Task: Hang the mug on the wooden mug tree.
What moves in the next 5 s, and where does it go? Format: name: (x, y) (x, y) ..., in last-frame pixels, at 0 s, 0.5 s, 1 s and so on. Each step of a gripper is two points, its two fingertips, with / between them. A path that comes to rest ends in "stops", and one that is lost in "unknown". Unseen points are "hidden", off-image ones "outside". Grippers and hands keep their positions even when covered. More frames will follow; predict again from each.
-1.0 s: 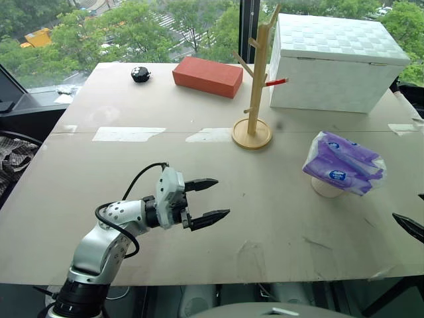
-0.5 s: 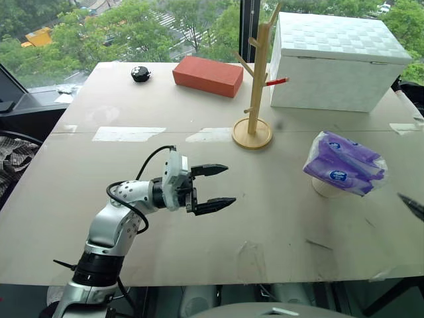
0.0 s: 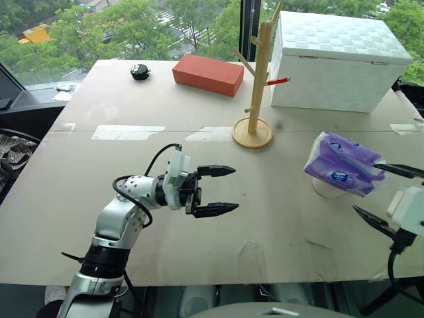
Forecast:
purple tissue pack: (345, 164) (345, 164) (346, 157) (401, 123) (380, 150) stops
pale pink mug: (339, 174) (339, 174) (339, 174) (339, 174) (339, 174) (335, 172) (335, 172) (325, 143) (315, 115) (291, 98) (261, 99)
left gripper: (236, 170)/(239, 205) (234, 171)/(240, 205) (234, 168)/(241, 203) (240, 157)/(248, 194) (237, 146)/(253, 176) (238, 154)/(251, 186) (227, 157)/(240, 188) (205, 153)/(222, 182) (184, 150)/(203, 176) (173, 160)/(193, 186) (164, 161)/(187, 187)
right gripper: (373, 166)/(352, 206) (362, 162)/(344, 197) (361, 173)/(354, 182) (407, 133)/(401, 140) (383, 158)/(375, 167) (396, 170)/(364, 185) (370, 168)/(350, 180) (354, 136)/(342, 146) (338, 105)/(335, 112) (307, 83)/(305, 89) (272, 79)/(270, 85)

